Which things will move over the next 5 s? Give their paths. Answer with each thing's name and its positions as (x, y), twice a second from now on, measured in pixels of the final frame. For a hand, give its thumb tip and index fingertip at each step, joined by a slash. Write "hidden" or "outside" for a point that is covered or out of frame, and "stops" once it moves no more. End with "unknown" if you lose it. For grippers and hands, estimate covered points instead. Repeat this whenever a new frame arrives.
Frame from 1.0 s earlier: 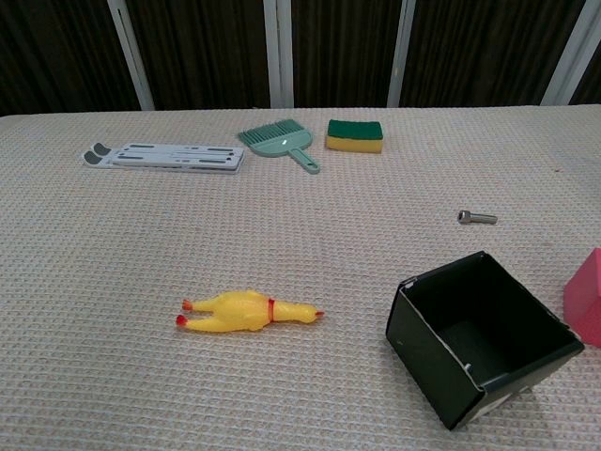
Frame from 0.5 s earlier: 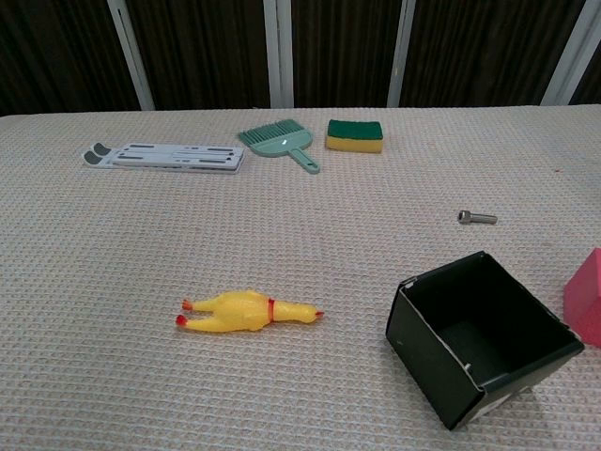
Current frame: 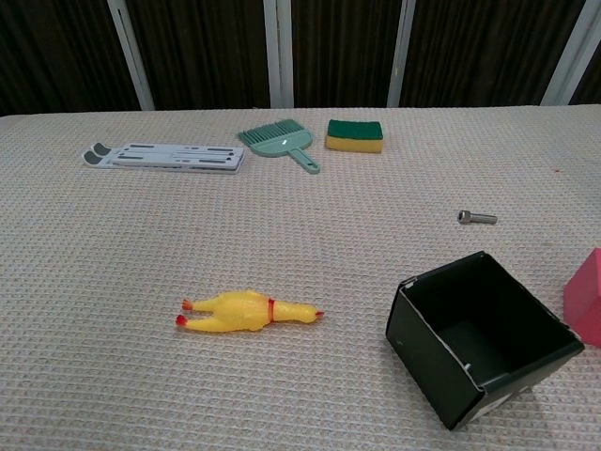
robot hand: outside outside outside (512, 185)/(496, 134) (492, 193)/(490, 164) (489, 214)/(488, 189) (489, 221)/(490, 200) (491, 226)/(492, 207) (492, 228)/(495, 213) (490, 226)/(493, 214) (486, 224)/(491, 213)

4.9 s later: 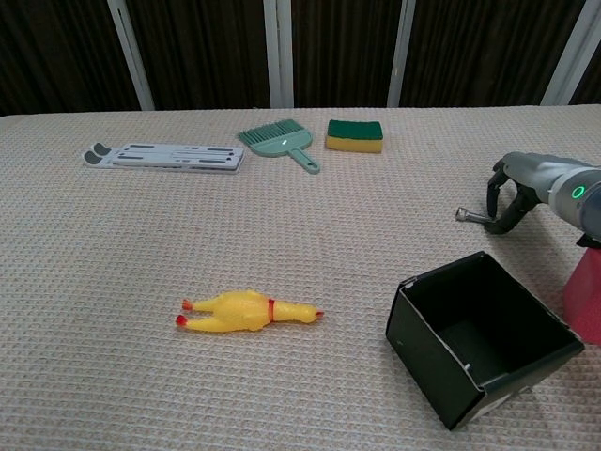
silver metal bolt: (474, 217) (466, 206) (472, 196) (472, 202) (471, 206) stops
robot hand: (486, 226)/(492, 216) (481, 209)/(485, 196) (479, 193)/(483, 182) (478, 197)/(481, 188) (476, 200)/(480, 191) (475, 202)/(478, 194) (473, 199)/(473, 193) (474, 199)/(467, 185) (484, 205)/(461, 150) outside outside

